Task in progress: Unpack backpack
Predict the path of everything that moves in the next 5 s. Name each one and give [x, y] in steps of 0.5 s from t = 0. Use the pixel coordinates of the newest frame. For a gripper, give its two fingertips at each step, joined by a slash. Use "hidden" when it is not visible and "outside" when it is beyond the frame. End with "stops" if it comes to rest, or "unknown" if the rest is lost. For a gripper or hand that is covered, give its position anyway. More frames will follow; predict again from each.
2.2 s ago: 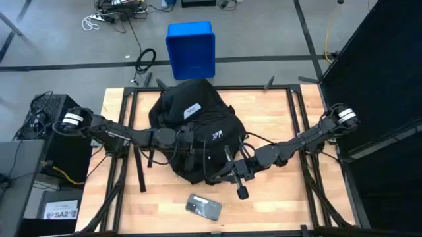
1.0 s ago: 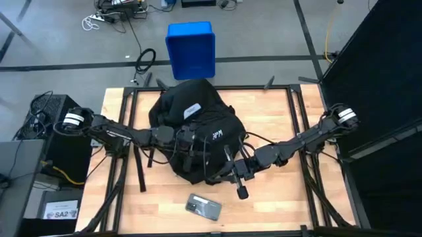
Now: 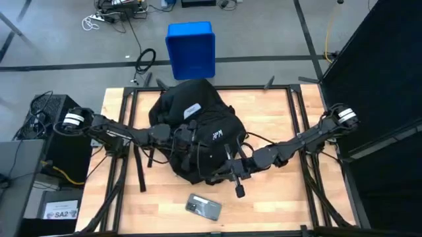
black cable: hidden hidden hidden [194, 165] [190, 173] [189, 172] [186, 167] [185, 168] stops
left gripper: [205, 151]/[204, 153] [206, 153]/[205, 155] [208, 154]/[206, 157] [209, 155]/[207, 158] [210, 155]/[209, 157] [210, 154]/[208, 158] [208, 151]/[202, 163] [198, 140]/[194, 161] [179, 155]/[173, 163] [173, 173]/[170, 180] [187, 181]/[185, 192]
right gripper: [209, 173]/[211, 180] [207, 165]/[208, 174] [204, 156]/[204, 167] [203, 152]/[203, 163] [205, 155]/[205, 165] [204, 155]/[204, 162] [204, 161]/[204, 163] stops

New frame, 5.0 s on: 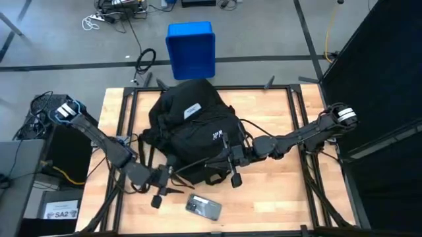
black cable: [185, 171] [185, 171] [187, 171] [191, 162] [193, 159] [195, 157] [196, 156] [196, 155] [197, 154] [196, 157] hidden
left gripper: [187, 181]/[185, 192] [191, 181]/[191, 184] [193, 170]/[193, 173] [197, 156]/[197, 159] [198, 154]/[198, 157] [199, 152]/[199, 155] [200, 149]/[200, 155] [202, 145]/[202, 155] [203, 140]/[203, 156] [195, 146]/[195, 160] [181, 159]/[179, 174]
right gripper: [204, 163]/[205, 167] [205, 165]/[206, 168] [205, 169]/[206, 172] [200, 167]/[201, 170] [199, 164]/[200, 168] [199, 162]/[199, 165] [198, 160]/[199, 163] [198, 158]/[198, 161] stops

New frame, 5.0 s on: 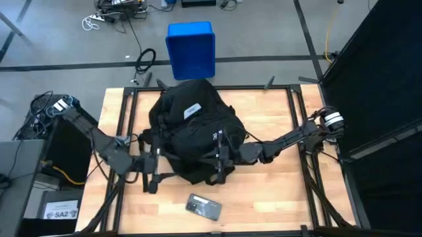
black backpack: [196, 130] [196, 130] [197, 130] [198, 133] [200, 141] [199, 140] [198, 135] stops
packaged calculator: hidden hidden hidden hidden [234, 157] [229, 155] [229, 148] stops
left gripper: [181, 159]/[179, 174] [183, 150]/[190, 163] [187, 146]/[195, 154] [191, 141]/[195, 146] [191, 137]/[192, 140] stops
right gripper: [198, 155]/[198, 161] [202, 165]/[203, 168] [204, 168]/[204, 171] [206, 169]/[207, 172] [211, 169]/[213, 172] [207, 142]/[208, 149] [203, 139]/[204, 145] [205, 147]/[206, 154] [211, 160]/[210, 172] [220, 180]/[218, 199] [212, 196]/[215, 212]

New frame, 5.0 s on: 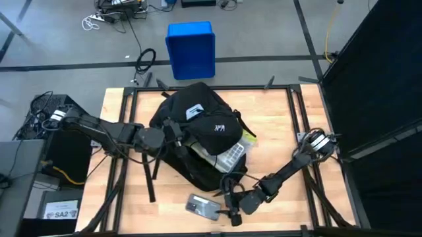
gray smartphone: [204, 207] [205, 204] [210, 198] [211, 195] [212, 193] [210, 200] [207, 209] [208, 211] [210, 209] [212, 207] [216, 202]
right gripper: [212, 196]/[215, 212] [211, 196]/[208, 214] [213, 189]/[211, 206] [214, 186]/[212, 204] [216, 184]/[216, 201] [216, 191]/[215, 208] [216, 201]/[213, 218] [217, 203]/[214, 220] [218, 201]/[216, 218] [220, 199]/[218, 216] [221, 193]/[221, 211]

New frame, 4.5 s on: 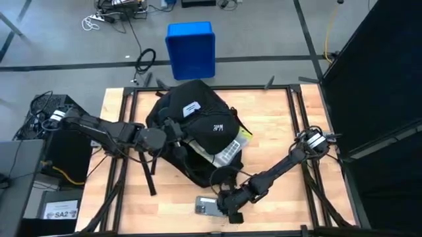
gray smartphone: [212, 207] [216, 202] [219, 198] [220, 197] [221, 197] [220, 199] [209, 184] hidden hidden hidden hidden
black cable: [201, 151] [201, 151] [201, 151] [201, 151] [201, 151] [201, 151] [201, 151] hidden hidden hidden [214, 153]
right gripper: [220, 199]/[218, 216] [221, 193]/[221, 211] [222, 189]/[223, 207] [222, 188]/[223, 206] [222, 188]/[223, 205] [218, 191]/[221, 207] [210, 176]/[212, 193] [205, 163]/[206, 179] [203, 151]/[202, 166] [206, 146]/[203, 159] [229, 160]/[220, 174]

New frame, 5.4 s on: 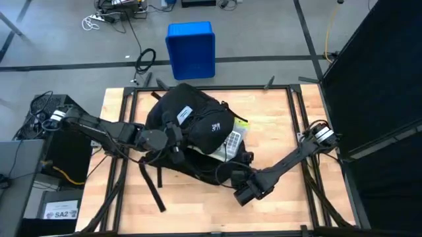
black backpack: [193, 134] [189, 129] [188, 127] [198, 134] [202, 137] [202, 140] [202, 140] [205, 144] [210, 158] stops
packaged calculator: [229, 138] [226, 133] [223, 126] [230, 123] [233, 125] [234, 127] [233, 127] [230, 124] hidden hidden hidden
left gripper: [189, 136]/[191, 140] [189, 137]/[191, 140] [189, 137]/[191, 141] [189, 138]/[191, 141] [189, 140]/[188, 148] [190, 142]/[185, 157] [194, 147]/[191, 166] [195, 147]/[195, 166] [194, 153]/[194, 170] [189, 170]/[193, 187] [193, 205]/[197, 222]
right gripper: [230, 161]/[220, 173] [224, 153]/[217, 161] [219, 147]/[216, 151] [216, 141]/[213, 144] [214, 139]/[211, 142] [212, 137]/[210, 140] [211, 136]/[208, 138] [210, 138]/[207, 142] [214, 149]/[207, 155] [231, 178]/[220, 191] [241, 196]/[232, 211]

